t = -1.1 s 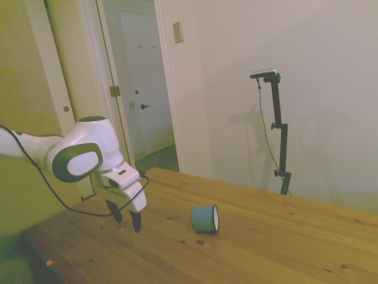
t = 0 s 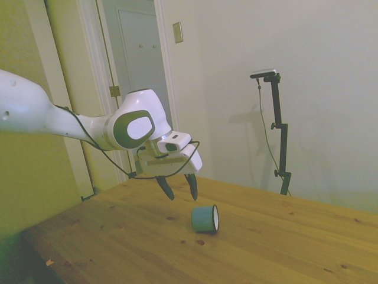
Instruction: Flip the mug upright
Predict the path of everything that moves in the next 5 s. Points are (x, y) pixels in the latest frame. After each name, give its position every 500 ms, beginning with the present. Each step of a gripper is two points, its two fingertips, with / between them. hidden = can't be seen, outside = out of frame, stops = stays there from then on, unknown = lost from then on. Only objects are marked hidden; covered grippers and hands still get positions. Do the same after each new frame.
teal enamel mug: (205, 219) (205, 219) (205, 219) (205, 219) (205, 219) (204, 219) (204, 218) (202, 218) (198, 218) (197, 217) (202, 210)
gripper: (196, 198)/(175, 198) (225, 198)/(201, 197) (236, 202)/(212, 198) (231, 208)/(208, 201) (218, 213)/(197, 202) (210, 216)/(191, 204) (205, 214)/(187, 200) (203, 217)/(186, 202) (199, 212)/(189, 203) (196, 208)/(193, 206) (194, 203)/(194, 203)

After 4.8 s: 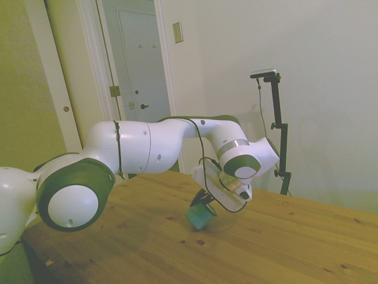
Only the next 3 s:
teal enamel mug: (200, 215) (204, 202) (205, 197) (205, 206) (207, 211) stops
gripper: (194, 206)/(194, 206) (196, 195)/(196, 195) (197, 192)/(197, 192) (196, 205)/(196, 205) (200, 208)/(200, 208) (200, 209)/(200, 209) (201, 207)/(197, 207)

